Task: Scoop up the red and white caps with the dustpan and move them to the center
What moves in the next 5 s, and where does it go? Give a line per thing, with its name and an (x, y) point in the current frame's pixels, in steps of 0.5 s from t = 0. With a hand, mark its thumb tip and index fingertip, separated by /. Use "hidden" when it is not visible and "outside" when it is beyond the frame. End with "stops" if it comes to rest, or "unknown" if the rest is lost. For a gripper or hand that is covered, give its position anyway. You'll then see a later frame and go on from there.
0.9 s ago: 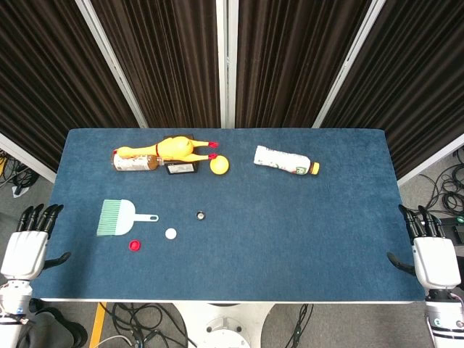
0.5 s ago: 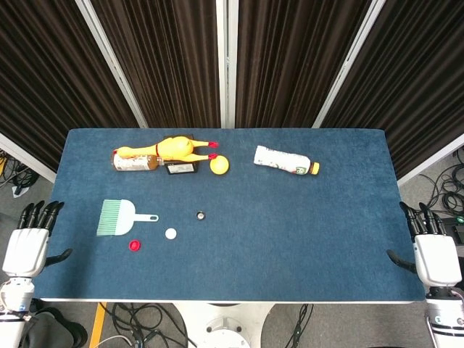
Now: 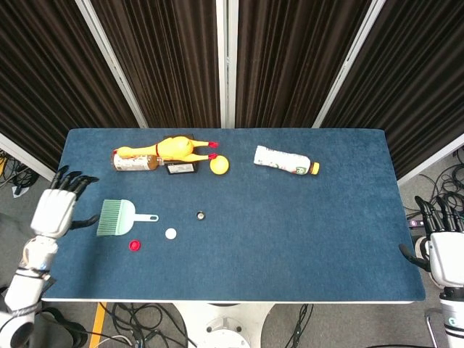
mint green hand brush: (121, 217) (121, 217) (121, 217) (121, 217) (121, 217) (122, 218) (121, 216) (118, 223) (124, 236) (136, 239) (165, 227)
left robot hand: (98, 216)/(98, 179) (137, 211)/(141, 187) (141, 217)/(147, 199) (142, 218)/(149, 203) (143, 219)/(150, 207) (142, 219)/(149, 208) (135, 215)/(138, 201) (130, 219)/(130, 206) (135, 232)/(135, 220) (146, 233)/(143, 220) (175, 221)/(173, 209)
right robot hand: (400, 245)/(416, 196) (403, 246)/(420, 198) (401, 247)/(419, 199) (401, 247)/(417, 199) (401, 248)/(417, 200) (403, 249)/(420, 201) (404, 250)/(421, 202) (402, 250)/(419, 203) (402, 251)/(419, 204) (402, 251)/(418, 204) (406, 252)/(423, 204)

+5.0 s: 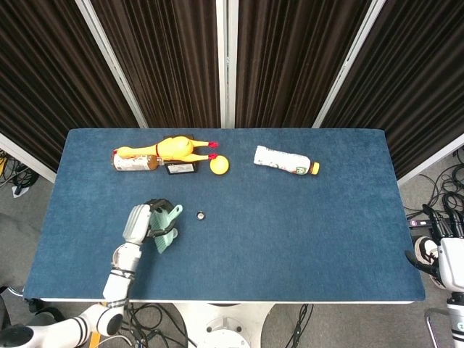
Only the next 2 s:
mint green hand brush: (165, 227) (194, 220) (209, 212) (175, 204) (155, 217)
white bottle cap: (172, 233) hidden hidden (204, 216) (204, 216)
small black cap: (201, 215) hidden hidden (210, 209) (210, 209)
left robot hand: (175, 221)/(173, 209) (206, 213)/(204, 201) (220, 205)/(218, 193) (188, 202)/(189, 189) (169, 220)/(176, 203)

